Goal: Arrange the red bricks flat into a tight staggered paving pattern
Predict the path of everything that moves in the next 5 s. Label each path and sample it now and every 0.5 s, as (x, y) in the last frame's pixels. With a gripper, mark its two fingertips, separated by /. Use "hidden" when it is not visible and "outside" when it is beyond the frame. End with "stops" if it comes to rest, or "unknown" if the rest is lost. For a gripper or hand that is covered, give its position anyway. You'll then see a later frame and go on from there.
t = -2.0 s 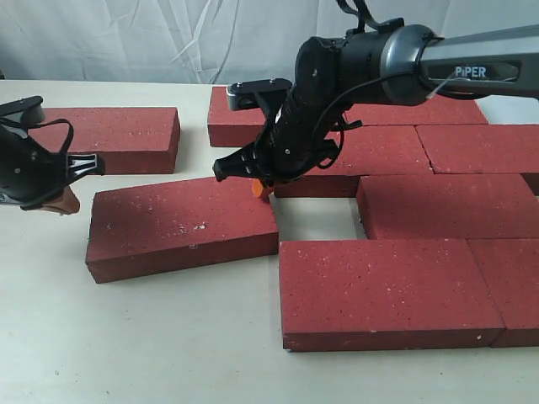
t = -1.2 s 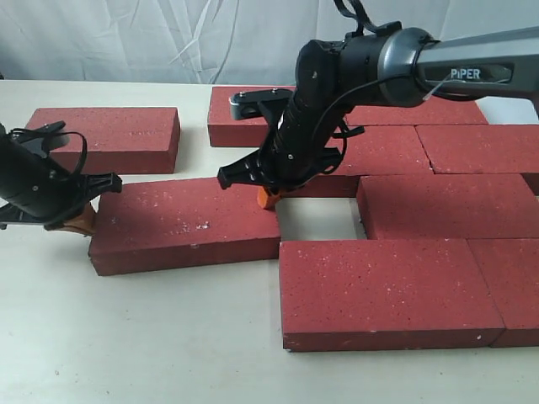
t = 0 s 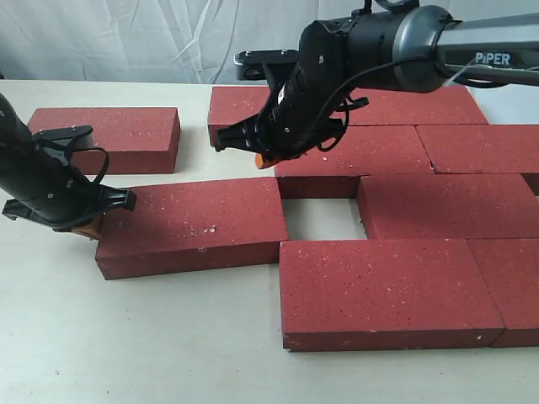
red brick with white chips: (193, 225) (193, 225) (193, 225) (201, 224) (219, 222) (244, 220) (259, 219) (272, 219) (284, 218) stops
robot's left gripper: (107, 233)/(108, 233) (107, 233)/(107, 233) (106, 225)/(107, 225) (106, 224)/(107, 224) (131, 230)/(131, 230) (160, 228)/(160, 228) (177, 230)/(177, 230) (184, 221)/(184, 221) (198, 221)/(198, 221) (192, 221)/(193, 221) (127, 203)/(128, 203)
robot's right gripper: (260, 166)/(260, 166) (255, 176)/(255, 176) (256, 180)/(256, 180) (256, 175)/(256, 175) (254, 168)/(254, 168) (248, 137)/(248, 137) (251, 145)/(251, 145) (252, 147)/(252, 147) (253, 147)/(253, 147) (254, 149)/(254, 149) (264, 152)/(264, 152)

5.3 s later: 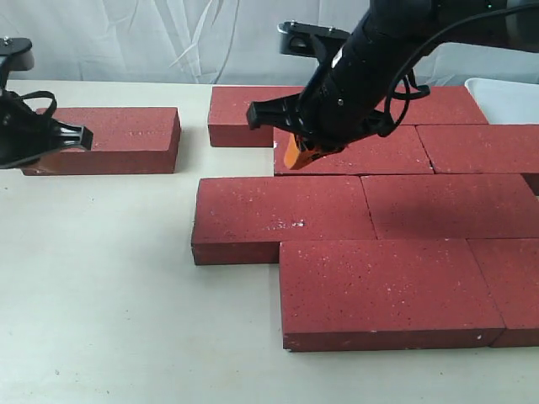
plain red brick: (100, 140) (100, 140) (100, 140) (100, 140) (99, 150) (104, 159) (127, 163) (133, 160) (135, 159) (126, 162) (126, 162)
robot's left gripper: (62, 169)/(62, 169) (78, 131)/(78, 131) (96, 111)/(96, 111) (89, 131)/(89, 131) (86, 145)/(86, 145) (90, 156)/(90, 156) (122, 160)/(122, 159) (127, 151)/(127, 151) (126, 148)/(126, 147) (119, 139)/(119, 139) (2, 126)/(2, 126)
robot's right gripper: (287, 166)/(287, 166) (304, 178)/(304, 178) (309, 182)/(309, 182) (311, 178)/(311, 178) (311, 178)/(311, 178) (307, 178)/(307, 178) (307, 178)/(307, 178) (307, 178)/(307, 178) (306, 178)/(306, 178) (275, 165)/(275, 165) (164, 180)/(164, 180)

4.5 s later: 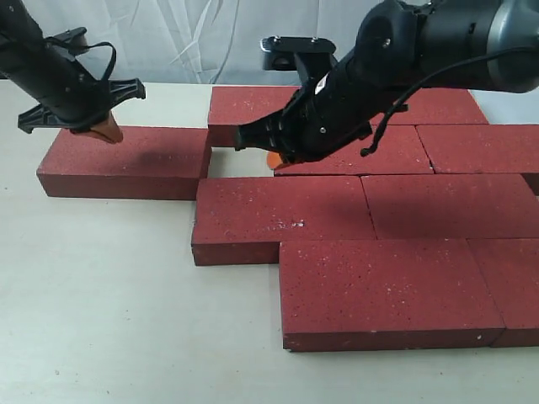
plain red brick: (126, 162) (126, 162) (126, 162) (126, 162) (132, 161) (144, 161) (168, 161) (185, 161) (192, 161) stops
robot's left gripper: (119, 139)/(119, 139) (2, 126)/(2, 126) (41, 163)/(41, 163) (48, 170)/(48, 170) (52, 170)/(53, 170) (65, 171)/(65, 171) (90, 170)/(90, 170) (107, 169)/(107, 169) (120, 169)/(120, 169) (101, 175)/(102, 175) (71, 168)/(71, 168)
robot's right gripper: (275, 165)/(275, 165) (164, 180)/(164, 180) (161, 201)/(161, 201) (174, 192)/(174, 192) (183, 190)/(183, 190) (174, 167)/(174, 167) (187, 142)/(187, 142) (187, 142)/(187, 142) (187, 142)/(187, 142) (189, 149)/(189, 149) (201, 171)/(201, 171)

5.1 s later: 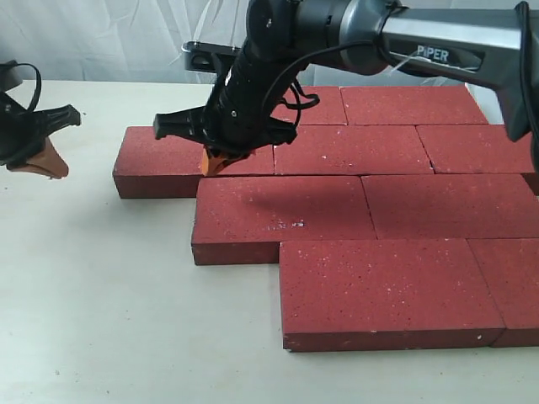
robot's left gripper: (65, 171)/(65, 171) (64, 155)/(64, 155) (89, 154)/(90, 154) (39, 131)/(40, 131) (36, 152)/(36, 152) stops
robot's right gripper: (204, 173)/(204, 173) (244, 194)/(244, 194) (427, 190)/(427, 190) (530, 195)/(530, 195) outside outside outside outside outside outside outside

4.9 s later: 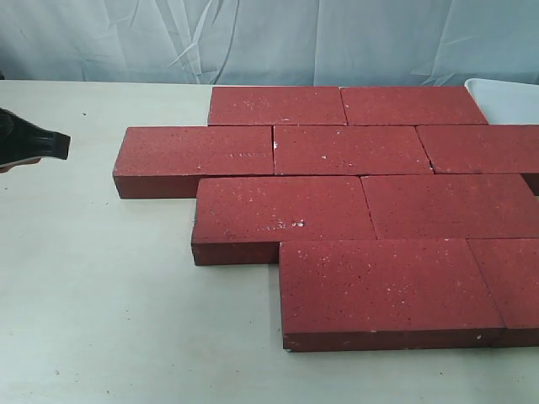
robot's left gripper: (37, 151)/(38, 151) outside outside outside outside outside outside outside outside outside outside

